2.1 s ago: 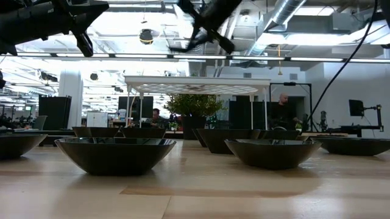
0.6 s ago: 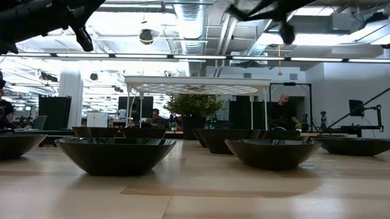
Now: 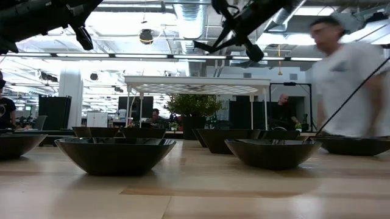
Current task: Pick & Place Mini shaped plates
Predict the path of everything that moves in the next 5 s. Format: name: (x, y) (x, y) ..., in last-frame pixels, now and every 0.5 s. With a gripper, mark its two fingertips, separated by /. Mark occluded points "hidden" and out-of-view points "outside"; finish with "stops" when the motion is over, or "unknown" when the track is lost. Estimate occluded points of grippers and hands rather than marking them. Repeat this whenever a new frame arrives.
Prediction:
small black plate: (204, 47) (195, 64) (195, 70) (196, 72) (195, 75) hidden hidden hidden hidden hidden hidden
robot's left gripper: (106, 24)/(106, 23) (106, 24)/(106, 23) (106, 24)/(106, 23) (106, 22)/(105, 22) (105, 22)/(105, 21) (105, 22)/(105, 21) (104, 20)/(104, 19) (104, 20)/(104, 19) (102, 15)/(101, 15) outside outside
robot's right gripper: (208, 51)/(208, 51) (201, 67)/(201, 67) (199, 74)/(199, 74) (202, 75)/(202, 75) (201, 76)/(202, 77) (200, 75)/(203, 77) (207, 50)/(209, 52) (251, 11)/(252, 13) (291, 20)/(291, 20) (315, 20)/(315, 20) outside

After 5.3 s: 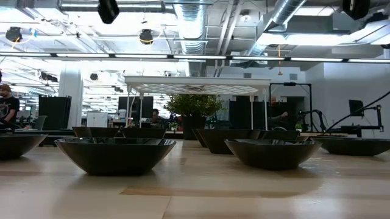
robot's left gripper: (134, 4)/(134, 3) (109, 31)/(109, 30) (104, 20)/(104, 19) (108, 24)/(107, 23) (108, 24)/(107, 23) (109, 21)/(108, 20) (82, 79)/(82, 79) (50, 117)/(51, 117) (35, 143)/(38, 142) (30, 159)/(40, 157) (36, 165)/(47, 163)
robot's right gripper: outside (311, 14)/(311, 14) (316, 13)/(316, 13) (314, 31)/(314, 31) (306, 21)/(306, 21) (305, 25)/(305, 25) stops

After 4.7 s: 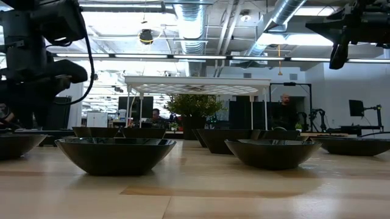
small black plate: (57, 141) (57, 141) (57, 141) (57, 141) (58, 134) (67, 104) (100, 48) (122, 9) hidden hidden (204, 25)
robot's left gripper: (40, 157)/(51, 155) (37, 167)/(48, 165) (39, 172)/(50, 171) (43, 171)/(48, 171) (53, 162)/(54, 161) (63, 136)/(63, 136) (100, 89)/(100, 88) (126, 47)/(126, 47) (153, 22)/(153, 21) (179, 24)/(179, 24) (197, 41)/(197, 40)

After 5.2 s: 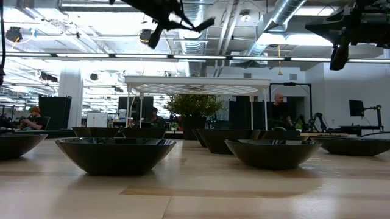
small black plate: (204, 25) (197, 47) (197, 58) (197, 66) (196, 70) (195, 71) (195, 71) (194, 75) (194, 75) stops
robot's left gripper: (196, 53)/(196, 53) (190, 72)/(191, 72) (189, 83)/(189, 82) (189, 90)/(189, 90) (186, 93)/(186, 93) (186, 94)/(186, 94) (185, 94)/(186, 94) (184, 95)/(186, 93) (184, 96)/(187, 92) (180, 88)/(184, 84) (170, 63)/(173, 58)

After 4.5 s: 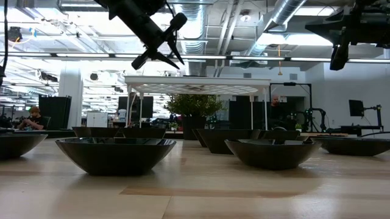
robot's left gripper: (180, 88)/(184, 84) (170, 63)/(173, 58) (144, 31)/(145, 28) (65, 39)/(66, 37) outside outside outside outside outside outside outside

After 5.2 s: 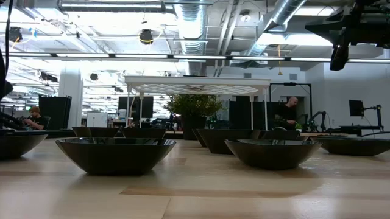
small black plate: hidden hidden hidden (65, 18) (125, 6) (161, 4) (180, 9) (199, 14) (199, 36) (196, 55) (193, 66)
robot's left gripper: outside outside outside (48, 45)/(48, 44) (126, 44)/(127, 44) (166, 39)/(166, 39) (192, 41)/(192, 41) (190, 43)/(190, 43) (192, 59)/(192, 59) (187, 79)/(187, 79) (188, 91)/(188, 91)

